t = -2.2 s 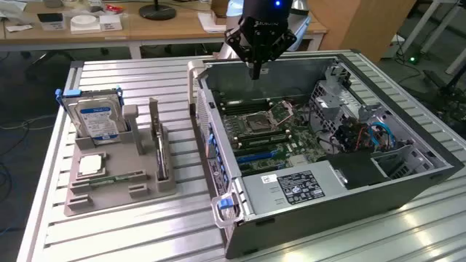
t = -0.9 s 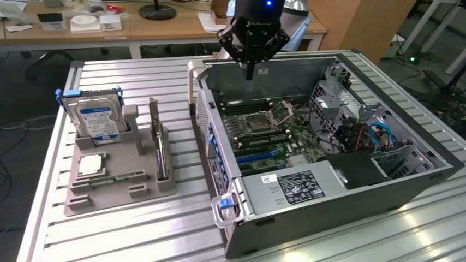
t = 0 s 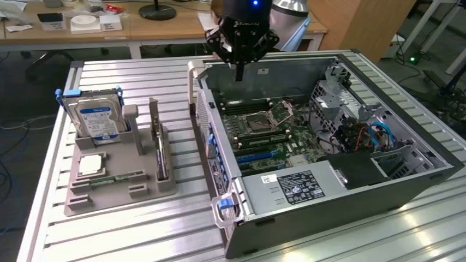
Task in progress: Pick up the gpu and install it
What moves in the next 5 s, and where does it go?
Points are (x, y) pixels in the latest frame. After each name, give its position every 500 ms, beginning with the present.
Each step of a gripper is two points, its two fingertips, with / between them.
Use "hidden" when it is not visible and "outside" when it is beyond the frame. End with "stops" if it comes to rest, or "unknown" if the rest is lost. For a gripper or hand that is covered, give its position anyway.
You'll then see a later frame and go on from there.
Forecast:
gripper: (237, 79)/(237, 79) (233, 79)/(232, 79) (228, 79)/(228, 79) (224, 80)/(223, 80) (219, 80)/(219, 80) (215, 81)/(214, 81) (210, 81)/(209, 81) (205, 81)/(205, 81) (201, 82)/(201, 82) (196, 82)/(196, 82) (192, 83)/(191, 83)

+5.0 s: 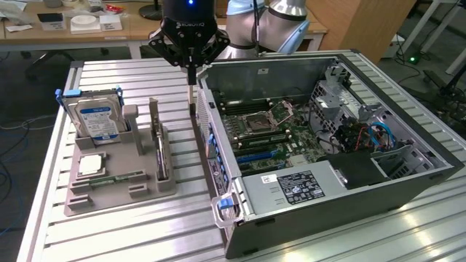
gripper: (192, 83)/(191, 83) (189, 83)/(189, 83) (185, 83)/(185, 83) (181, 84)/(181, 84) (177, 84)/(177, 84) (172, 84)/(172, 84) (168, 85)/(167, 85) (164, 85)/(163, 85) (159, 86)/(159, 86) (156, 86)/(155, 86) (152, 86)/(151, 86)

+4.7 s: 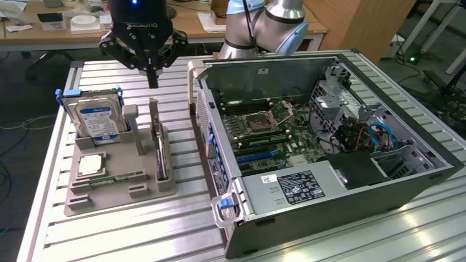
gripper: (154, 86)/(154, 86) (150, 86)/(150, 86) (146, 87)/(146, 87) (143, 87)/(142, 87) (143, 87)/(142, 87) (143, 87)/(142, 87) (145, 87)/(140, 87) (150, 87)/(135, 87) (157, 85)/(127, 87) (160, 84)/(123, 86) (160, 85)/(124, 88)

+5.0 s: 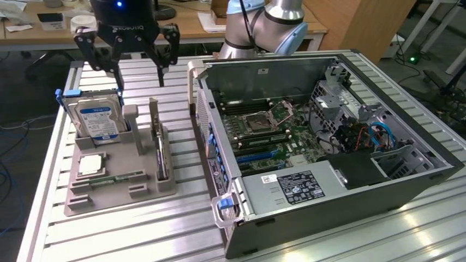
gripper: (160, 85)/(124, 88) (160, 87)/(124, 91) (161, 90)/(125, 94) (163, 91)/(128, 95) (166, 92)/(131, 96) (166, 95)/(132, 99) (167, 97)/(132, 102) (167, 100)/(133, 105) (168, 102)/(134, 107) (168, 104)/(135, 109) (169, 106)/(136, 111)

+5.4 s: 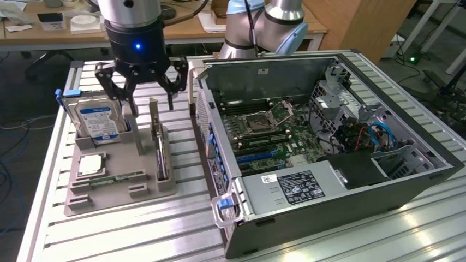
gripper: (169, 108)/(136, 113) (169, 110)/(137, 115) (170, 111)/(137, 116) (170, 112)/(138, 117) (170, 114)/(139, 118) (171, 115)/(139, 120) (171, 116)/(139, 120) (171, 118)/(140, 122) (171, 119)/(140, 124) stops

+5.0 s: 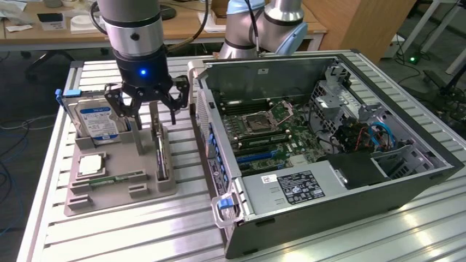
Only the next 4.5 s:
gripper: (172, 122)/(141, 127) (172, 124)/(141, 128) (172, 126)/(142, 131) (173, 129)/(142, 133) (173, 131)/(143, 135) (173, 133)/(143, 138) (173, 136)/(144, 140) (173, 137)/(144, 141) (174, 138)/(144, 143) (174, 141)/(145, 145)

